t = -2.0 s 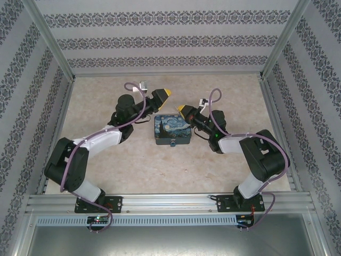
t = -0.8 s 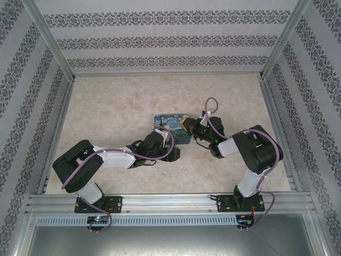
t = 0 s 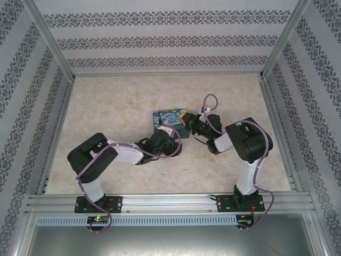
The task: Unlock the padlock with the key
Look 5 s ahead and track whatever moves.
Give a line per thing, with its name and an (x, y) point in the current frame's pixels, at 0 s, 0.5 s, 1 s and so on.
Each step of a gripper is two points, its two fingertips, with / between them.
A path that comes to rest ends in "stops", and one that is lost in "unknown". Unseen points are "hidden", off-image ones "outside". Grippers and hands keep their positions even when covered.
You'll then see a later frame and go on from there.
Starry Night tin box: (171, 125) (173, 122) (175, 119) stops
robot's left gripper: (168, 143)/(179, 146) (171, 137)/(182, 139) (172, 132)/(182, 132) (173, 132)/(182, 132) (174, 133)/(180, 131) (173, 133)/(178, 131) (173, 132)/(177, 129) (174, 133)/(178, 129) (174, 133)/(177, 130) (173, 134)/(176, 131) (174, 133)/(175, 132)

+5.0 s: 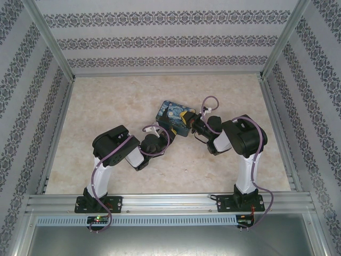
robot's right gripper: (181, 114)/(181, 114) (186, 119)/(186, 120) (185, 136)/(185, 137) (186, 141)/(186, 141) (184, 139)/(184, 139) (183, 136)/(183, 136) (182, 135)/(182, 135) (183, 134)/(183, 134) stops

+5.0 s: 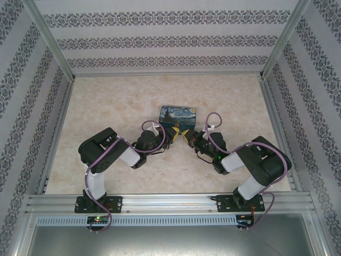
robot's right gripper: (183, 133)/(183, 133) (186, 129)/(186, 130) (184, 130)/(184, 130) (185, 129)/(185, 129) (184, 127)/(184, 127) (182, 122)/(182, 126) (192, 130)/(194, 138) (191, 131)/(199, 132) (188, 141)/(195, 138) (185, 140)/(191, 137) (185, 136)/(186, 135)

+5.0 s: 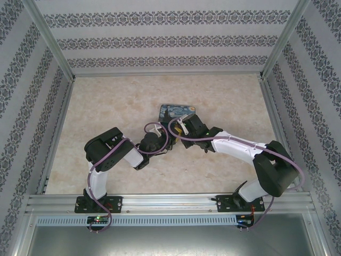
small blue padlock: hidden hidden hidden (175, 136) (177, 138) (178, 135) (178, 134) (178, 133) (182, 134) (184, 135) (186, 134)
robot's left gripper: (180, 132)/(180, 131) (179, 134)/(179, 133) (175, 142)/(177, 137) (164, 137)/(170, 129) (147, 129)/(161, 122) (148, 121)/(163, 114) (148, 122)/(163, 115) (148, 123)/(163, 116) (149, 119)/(164, 113) (153, 122)/(171, 122) (153, 121)/(171, 125)
robot's right gripper: (185, 136)/(186, 135) (183, 133)/(191, 131) (184, 139)/(193, 140) (176, 140)/(185, 142) (179, 122)/(187, 126) (182, 131)/(188, 132) (178, 135)/(184, 136) (177, 135)/(178, 135) (184, 136)/(184, 136) (186, 137)/(186, 137) (188, 136)/(188, 136)

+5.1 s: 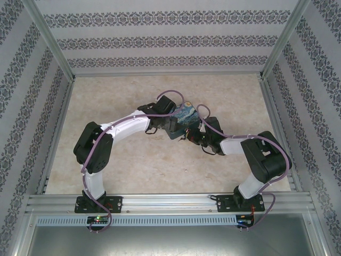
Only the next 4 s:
small blue padlock: (186, 134) (188, 131) (194, 134) (200, 137) (206, 140) (209, 143) (212, 146) (214, 148) (214, 148)
small metal key: (182, 139) (182, 137) (188, 139) (193, 141) (199, 142) (202, 145) (206, 149) (208, 150) (208, 150)
robot's left gripper: (154, 121)/(172, 125) (155, 121)/(172, 124) (155, 120)/(173, 124) (156, 120)/(173, 124) (157, 120)/(175, 123) (138, 109)/(158, 109) (110, 116)/(131, 115) (90, 121)/(110, 117) (94, 125)/(113, 122)
robot's right gripper: (188, 135)/(188, 135) (189, 132)/(189, 132) (191, 128)/(191, 128) (197, 130)/(197, 130) (206, 141)/(206, 141) (217, 140)/(224, 149) (227, 118)/(241, 130) (235, 118)/(252, 126) (228, 115)/(247, 118)

